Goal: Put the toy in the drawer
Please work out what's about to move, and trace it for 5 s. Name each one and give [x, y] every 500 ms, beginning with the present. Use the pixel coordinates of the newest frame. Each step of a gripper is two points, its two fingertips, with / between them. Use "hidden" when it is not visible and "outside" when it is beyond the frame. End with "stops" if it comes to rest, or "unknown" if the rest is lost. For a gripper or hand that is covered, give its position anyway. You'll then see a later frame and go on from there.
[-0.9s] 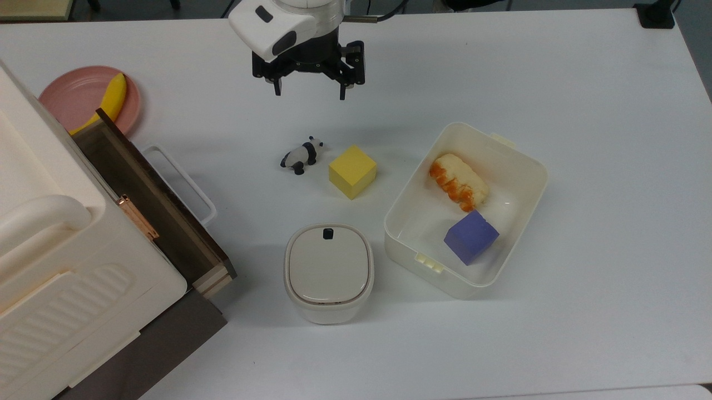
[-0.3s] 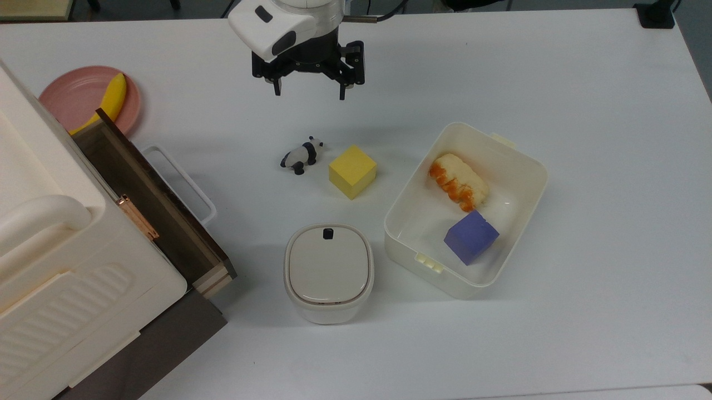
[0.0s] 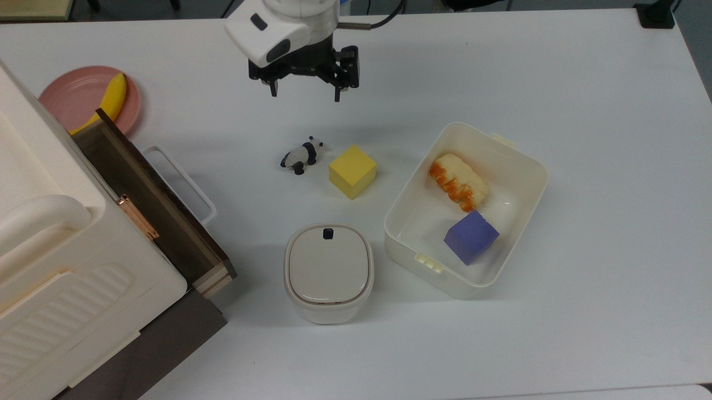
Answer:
black and white panda toy: [301, 156] [301, 156] [301, 156] [293, 155] [249, 147] [190, 149] [132, 166] [146, 195] hidden hidden hidden
gripper: [277, 92]/[335, 96] [271, 113]/[321, 124] [281, 141]/[322, 156] [295, 153]/[314, 160] [287, 142]/[308, 148] [188, 145]/[214, 146] [120, 166]/[152, 164] [107, 181]/[143, 177] [107, 181]/[176, 174] [167, 161]/[232, 163] [256, 116]/[314, 125]

